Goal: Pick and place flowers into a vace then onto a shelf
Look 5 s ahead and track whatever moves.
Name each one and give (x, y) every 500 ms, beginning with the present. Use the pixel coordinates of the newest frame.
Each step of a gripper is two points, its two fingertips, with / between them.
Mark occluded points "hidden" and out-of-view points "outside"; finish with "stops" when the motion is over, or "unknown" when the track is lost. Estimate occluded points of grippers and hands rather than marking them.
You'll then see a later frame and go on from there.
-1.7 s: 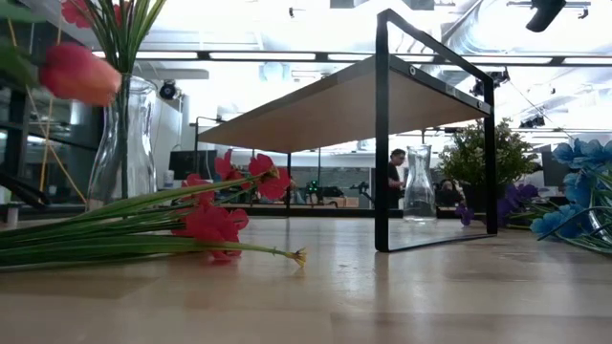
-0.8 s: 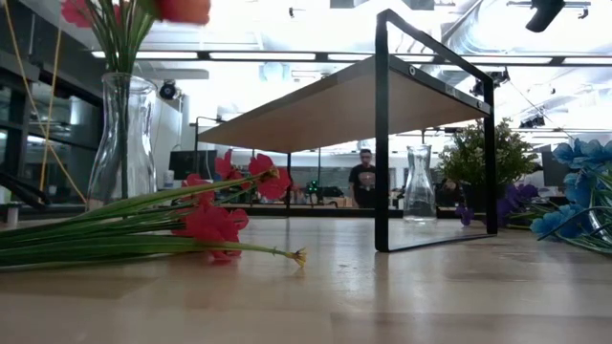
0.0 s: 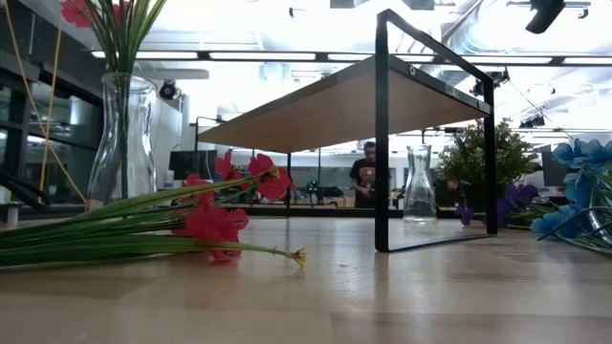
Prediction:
pink tulip with green stem: hidden hidden hidden hidden hidden hidden hidden hidden (122, 14) (123, 21) (127, 29)

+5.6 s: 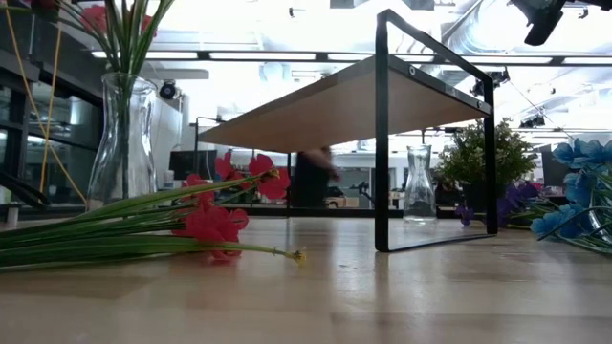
pink tulip with green stem: (134, 43) (142, 50) (151, 59) (152, 62) (153, 65) stops
red flower bunch: (122, 72) (121, 72) (121, 71) (121, 71) (120, 65) (116, 56) (111, 52) (109, 47) (116, 45) stops
robot's left gripper: outside (167, 11)/(171, 5) (166, 14)/(171, 7) (165, 20)/(171, 12) (163, 28)/(173, 11) (155, 22)/outside outside (170, 18)/outside (180, 32)/outside (192, 18)/outside (192, 22)/outside

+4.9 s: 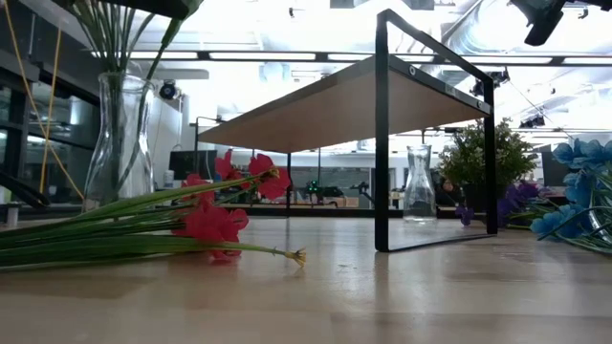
red flower bunch: (115, 43) (115, 41) (117, 38) (117, 38) (117, 36) (116, 37) (118, 39) (118, 42) (120, 48) (122, 54) (124, 58)
robot's left gripper: (190, 23)/outside (194, 17)/outside (201, 4)/outside (198, 8)/outside outside outside outside outside outside outside outside
robot's right gripper: outside outside outside outside outside outside outside outside outside/(492, 5) stops

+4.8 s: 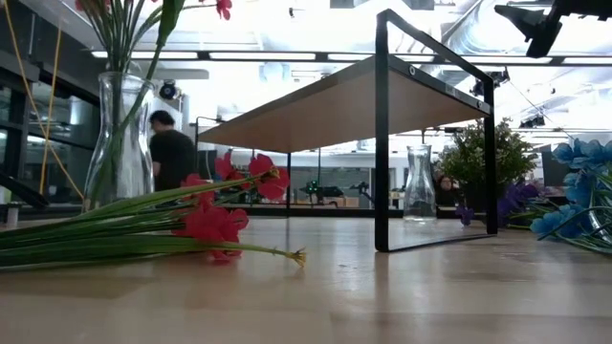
red flower bunch: (123, 57) (124, 59) (124, 60) (131, 64) (143, 71) (151, 75) (152, 72) (149, 56) (148, 49) (135, 40) (124, 37)
robot's left gripper: outside outside outside outside (244, 2)/outside outside outside outside outside outside outside

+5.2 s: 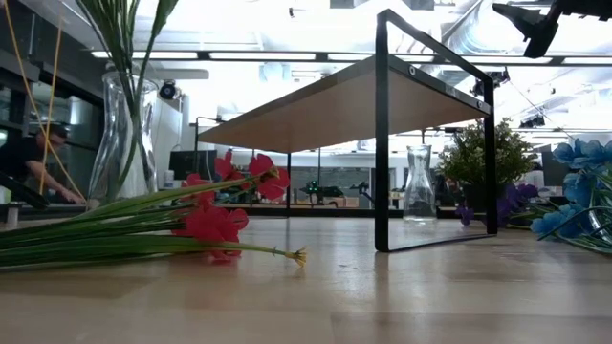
pink tulip with green stem: (143, 66) (154, 69) (155, 69) (156, 69) (156, 69) (156, 69) (157, 70) stops
red flower bunch: (121, 38) (142, 51) (143, 53) (148, 51) (147, 49) (149, 51) (150, 54) (149, 58) (153, 64) (156, 60) (162, 49)
robot's left gripper: outside outside outside outside outside outside outside outside (278, 6)/outside outside outside
robot's right gripper: outside/(490, 4) outside/(490, 4) outside/(490, 4) outside/(490, 6) outside/(485, 16) outside/(463, 23) outside/(461, 21) outside/(457, 30) outside/(443, 22) outside/(445, 32) outside/(463, 16)

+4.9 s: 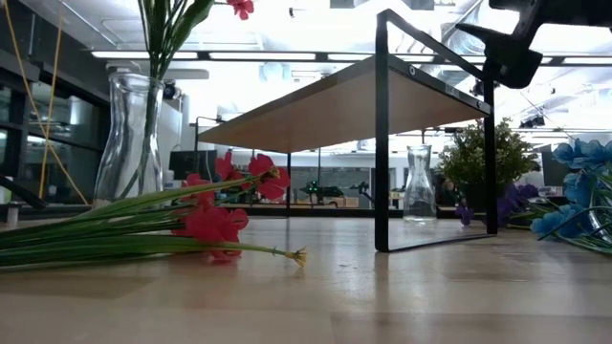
red flower bunch: (163, 53) (161, 32) (159, 25) (155, 19) (150, 16) (149, 16) (149, 16) (148, 16) (142, 16) stops
robot's right gripper: outside/(457, 22) outside/(476, 5) outside outside outside outside stops

